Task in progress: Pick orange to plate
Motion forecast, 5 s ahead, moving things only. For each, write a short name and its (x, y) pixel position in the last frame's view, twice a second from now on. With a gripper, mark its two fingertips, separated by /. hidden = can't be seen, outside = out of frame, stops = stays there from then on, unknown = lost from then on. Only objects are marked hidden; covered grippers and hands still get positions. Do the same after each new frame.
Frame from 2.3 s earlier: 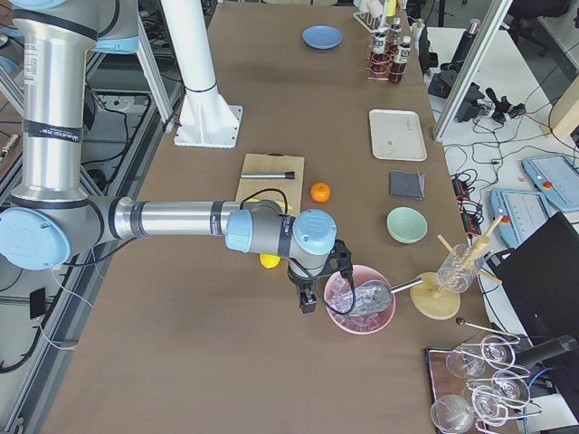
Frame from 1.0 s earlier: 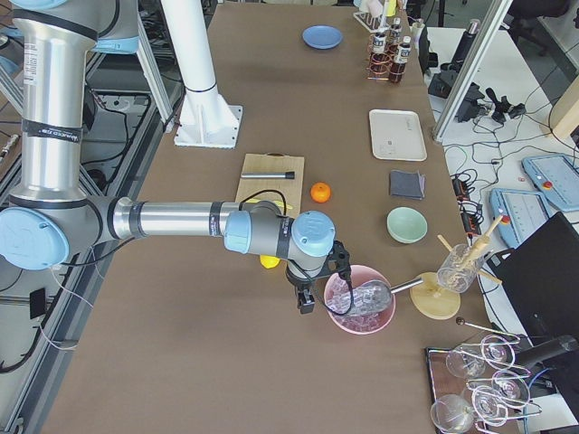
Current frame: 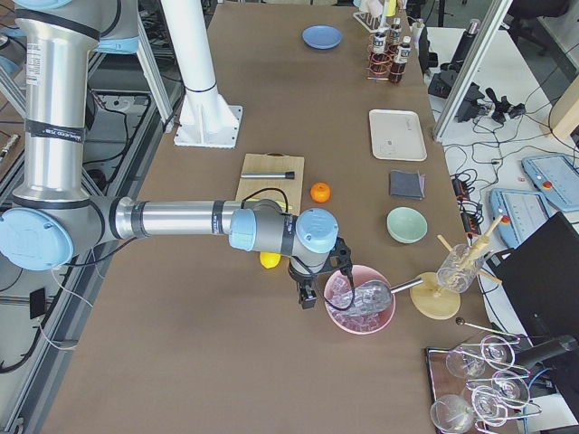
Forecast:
blue plate: (322, 37) (322, 37) (322, 37) (322, 37) (322, 37) (324, 39) (327, 42) (327, 53) (320, 75) (309, 100) (300, 122)
right gripper: (309, 308)/(308, 303) (315, 293)/(313, 287) (320, 277)/(318, 272) (324, 265)/(322, 260) (324, 264)/(322, 258) (328, 254)/(326, 249) (334, 240)/(332, 234) (337, 215)/(335, 209) (335, 201)/(333, 195) (332, 200)/(327, 192) (328, 198)/(323, 189)
left gripper: outside outside outside (322, 27)/(322, 23) (322, 30)/(322, 26) (325, 30)/(325, 27) (329, 30)/(329, 26) (326, 41)/(326, 37) (318, 62)/(318, 58) (307, 87)/(307, 83) (298, 109)/(298, 105)

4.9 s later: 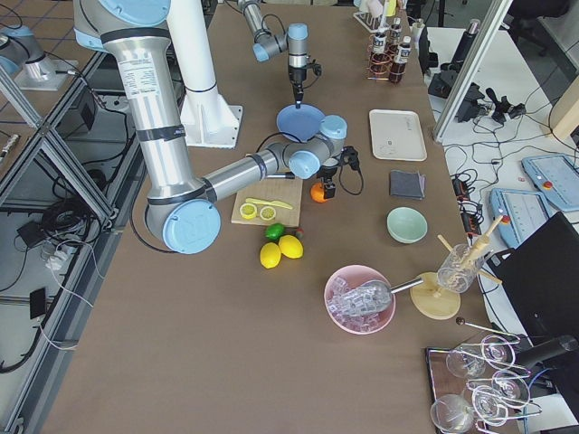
orange fruit: (320, 193) (320, 193) (321, 190) (323, 184) (320, 173) (312, 156) (303, 139) (299, 128) stops
right gripper: (328, 198)/(323, 189) (328, 199)/(322, 190) (329, 197)/(323, 188) (330, 190)/(325, 182) (327, 179)/(322, 170) (317, 161)/(313, 153) (307, 143)/(305, 135) (306, 136)/(305, 129) (319, 145)/(318, 139) (331, 154)/(330, 149) (329, 225)/(328, 219)
left gripper: (298, 108)/(298, 105) (298, 112)/(298, 109) (298, 114)/(298, 110) (301, 112)/(300, 107) (306, 106)/(305, 100) (314, 93)/(313, 88) (322, 81)/(322, 76) (328, 69)/(328, 64) (331, 59)/(331, 54) (335, 49)/(335, 44) outside

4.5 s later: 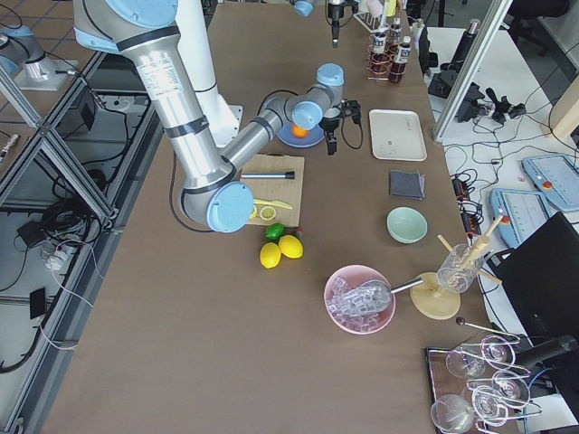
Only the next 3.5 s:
right gripper: (332, 155)/(331, 149) (329, 229)/(327, 224) (325, 299)/(324, 293) (322, 309)/(320, 303) (319, 319)/(317, 313) (317, 323)/(315, 317) stops

